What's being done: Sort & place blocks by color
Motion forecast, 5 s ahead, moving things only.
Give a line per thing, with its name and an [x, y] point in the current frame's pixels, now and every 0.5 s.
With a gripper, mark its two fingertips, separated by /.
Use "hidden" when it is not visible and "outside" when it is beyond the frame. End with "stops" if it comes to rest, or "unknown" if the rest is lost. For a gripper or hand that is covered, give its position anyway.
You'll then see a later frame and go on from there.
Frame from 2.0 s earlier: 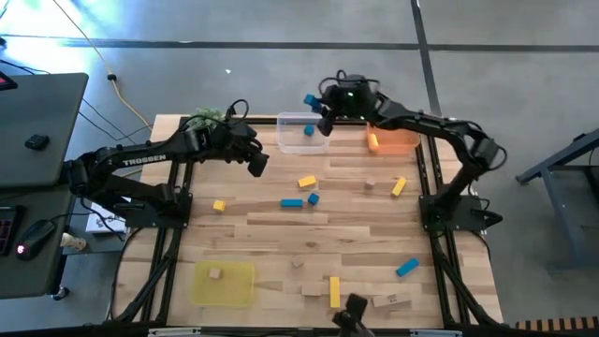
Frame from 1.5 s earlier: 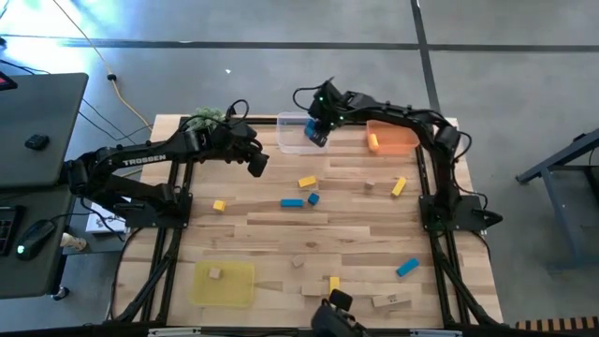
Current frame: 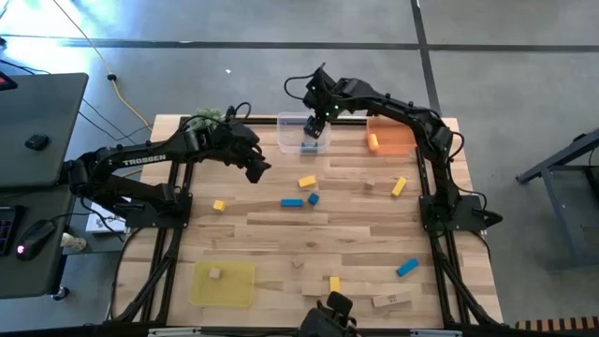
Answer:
yellow cube: [219, 206] [219, 206] [219, 206] [219, 206] [219, 206] hidden hidden hidden hidden hidden [249, 194]
robot's left gripper: [265, 160]/[270, 167] [262, 179]/[266, 187] [252, 191]/[256, 200] [250, 194]/[253, 204] [226, 197]/[232, 207] [211, 197]/[220, 203] [209, 202]/[219, 207] [213, 205]/[222, 209] [215, 204]/[222, 208] [226, 205]/[230, 209] [246, 192]/[249, 195]
robot's right gripper: [309, 126]/[315, 117] [308, 134]/[314, 125] [318, 153]/[325, 143] [324, 183]/[329, 172] [323, 196]/[328, 184] [324, 201]/[328, 188] [324, 199]/[327, 186] [324, 198]/[327, 185] [324, 196]/[327, 183] [323, 194]/[326, 182] [308, 197]/[311, 185]

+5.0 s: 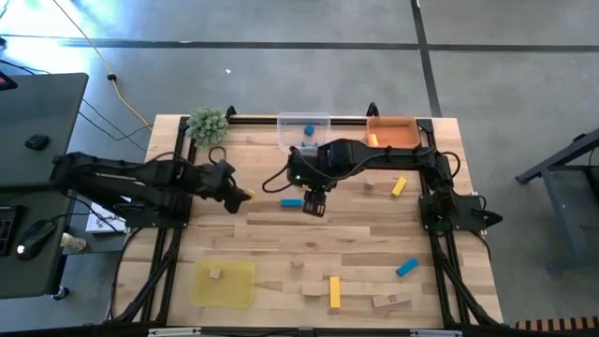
yellow cube: [249, 195] [253, 183] [255, 171] [256, 159] [257, 153] [258, 152] [259, 151] [259, 151] hidden hidden hidden
robot's left gripper: [246, 193]/[249, 196] [253, 182]/[254, 185] [256, 168]/[256, 170] [256, 157]/[256, 158] [256, 152]/[256, 153] [256, 152]/[256, 153] [256, 151]/[256, 152] [256, 151]/[256, 152] [256, 151]/[257, 154] [256, 150]/[257, 156] [260, 149]/[261, 156]
robot's right gripper: [310, 196]/[313, 184] [287, 191]/[288, 178] [274, 179]/[273, 166] [268, 169]/[268, 156] [263, 159]/[263, 145] [262, 157]/[262, 143] [258, 160]/[257, 147] [259, 156]/[259, 149] [281, 167]/[282, 160] [314, 165]/[316, 158] [334, 143]/[337, 137]

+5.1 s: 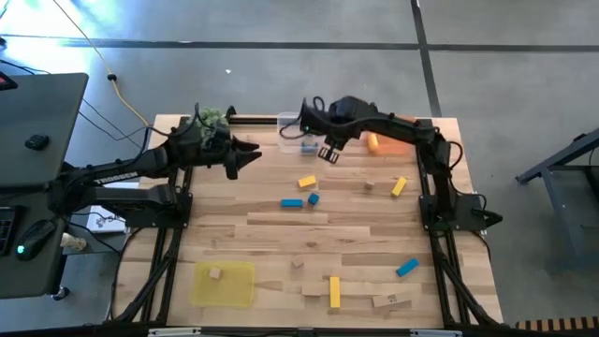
robot's left gripper: [259, 147]/[262, 154] [255, 135]/[259, 142] [250, 126]/[255, 131] [247, 123]/[253, 127] [244, 118]/[250, 123] [242, 116]/[248, 120] [242, 116]/[248, 121] [243, 116]/[249, 122] stops
robot's right gripper: [338, 137]/[341, 131] [352, 118]/[357, 113] [368, 126]/[373, 121] [379, 129]/[384, 126] [384, 132]/[389, 130] [382, 132]/[392, 130] [383, 128]/[392, 126] [379, 158]/[388, 155] [382, 190]/[389, 183] [393, 214]/[394, 203] [402, 238]/[400, 226]

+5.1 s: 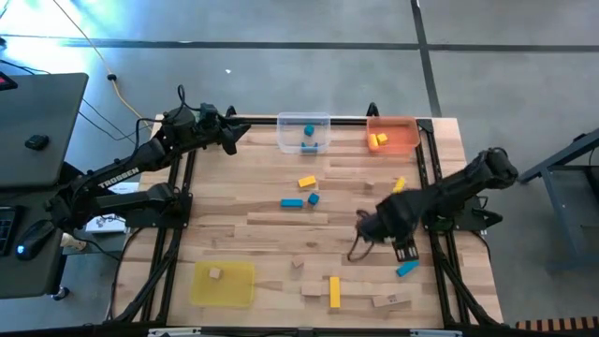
long blue block: [407, 268] hidden hidden hidden hidden hidden hidden hidden hidden [311, 134] [309, 135]
robot's left gripper: [245, 120]/[251, 125] [245, 120]/[251, 125] [245, 120]/[251, 125] [245, 120]/[251, 125] [245, 120]/[251, 125] [248, 124]/[252, 127] [251, 130]/[254, 134] [266, 122]/[268, 125] [281, 118]/[285, 120] [292, 135]/[296, 135] [297, 142]/[301, 142]
robot's right gripper: [403, 244]/[399, 232] [411, 265]/[406, 253] [414, 267]/[409, 257] [415, 269]/[410, 259] [413, 268]/[411, 264] [381, 258]/[382, 254] [342, 216]/[344, 212] [331, 176]/[333, 173] [329, 146]/[331, 142] [325, 134]/[326, 130] [319, 144]/[319, 140]

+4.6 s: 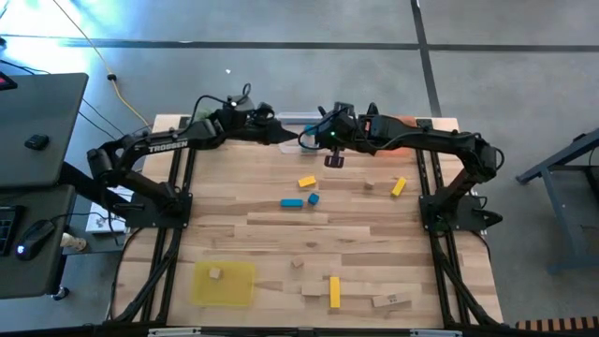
long blue block: [311, 134] [308, 135] [304, 138] hidden hidden hidden hidden hidden [284, 113] [293, 123] [295, 128]
robot's left gripper: [293, 136]/[298, 136] [297, 142]/[302, 142] [295, 144]/[300, 144] [292, 146]/[298, 146] [293, 146]/[295, 147] [293, 145]/[294, 146] [283, 126]/[284, 127] [274, 107]/[275, 108] [282, 115]/[283, 116] [292, 124]/[293, 126] [292, 131]/[294, 133]
robot's right gripper: [324, 134]/[325, 130] [317, 146]/[318, 141] [309, 150]/[309, 145] [303, 150]/[303, 145] [302, 149]/[302, 144] [302, 148]/[303, 140] [311, 131]/[314, 123] [304, 134]/[309, 128] [302, 135]/[309, 130] [301, 138]/[307, 134] [301, 140]/[307, 135]

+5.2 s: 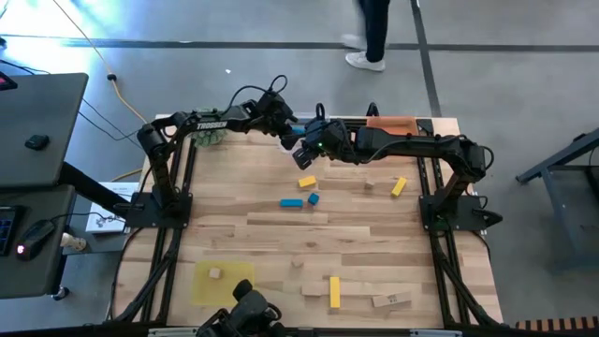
long blue block: [296, 129] [296, 142] stops
long yellow block: [399, 186] [399, 186] [399, 186] [399, 186] hidden hidden hidden hidden hidden hidden [380, 129]
robot's left gripper: [292, 131]/[294, 133] [292, 129]/[295, 133] [296, 116]/[298, 120] [289, 115]/[291, 119] stops
robot's right gripper: [302, 141]/[308, 136] [310, 156]/[316, 151] [320, 182]/[325, 177] [348, 193]/[358, 184] [375, 200]/[385, 189] [384, 195]/[398, 192] [393, 190]/[406, 195] [393, 188]/[405, 194] [396, 190]/[400, 192] [383, 174]/[387, 174] [387, 128]/[391, 127]

